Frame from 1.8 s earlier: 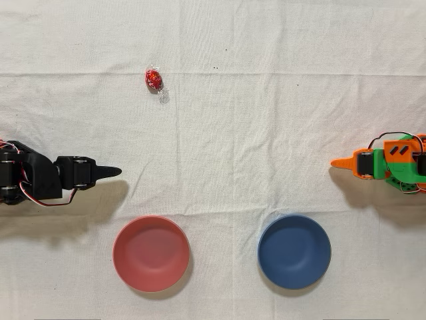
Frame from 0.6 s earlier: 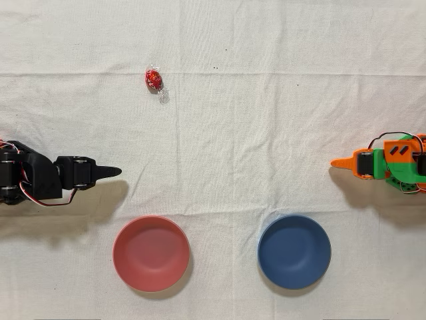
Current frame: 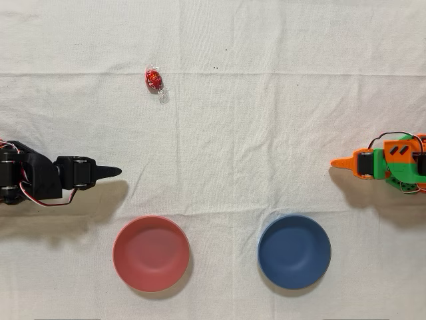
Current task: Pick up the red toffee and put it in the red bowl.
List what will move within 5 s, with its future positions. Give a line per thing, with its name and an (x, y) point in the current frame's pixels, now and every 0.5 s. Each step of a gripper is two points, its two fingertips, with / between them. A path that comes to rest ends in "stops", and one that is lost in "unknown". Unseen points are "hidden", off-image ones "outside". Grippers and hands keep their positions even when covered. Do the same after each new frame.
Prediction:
gripper: (119, 170)/(119, 170) (119, 170)/(119, 170) (119, 170)/(119, 170) (120, 170)/(120, 170) (119, 168)/(119, 168) (124, 165)/(124, 165) (140, 130)/(140, 130) (136, 85)/(136, 84) (137, 92)/(147, 73) (138, 99)/(149, 80) (139, 98)/(151, 79)

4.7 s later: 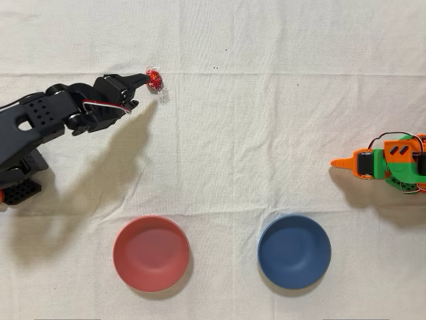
red wrapped toffee: (154, 80) (154, 80) (154, 80) (154, 80) (154, 80) (156, 81) (157, 92) (158, 103) (160, 127) (160, 155) (163, 205)
gripper: (140, 100)/(151, 80) (140, 97)/(152, 77) (145, 89)/(156, 69) (148, 85)/(160, 65) (152, 85)/(161, 67) (154, 87)/(160, 75) (155, 93)/(161, 81) (157, 107)/(165, 96) (160, 129)/(169, 119) (159, 158)/(170, 151) (163, 203)/(174, 199)

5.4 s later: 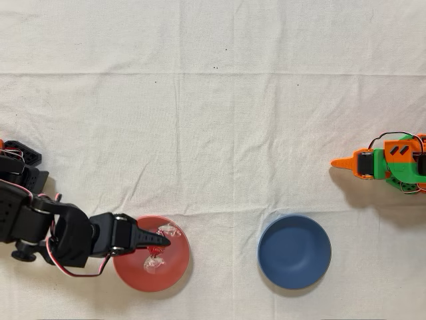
red wrapped toffee: (158, 246) (144, 257) (146, 251) (150, 250) (165, 246) stops
gripper: (156, 245)/(168, 244) (144, 257)/(155, 257) (144, 250)/(156, 250) (149, 249)/(160, 249) (146, 257)/(168, 261) (140, 261)/(165, 266) (137, 233)/(155, 232) (131, 187)/(143, 179) (121, 175)/(129, 169) (130, 174)/(133, 174) (134, 173)/(134, 173)

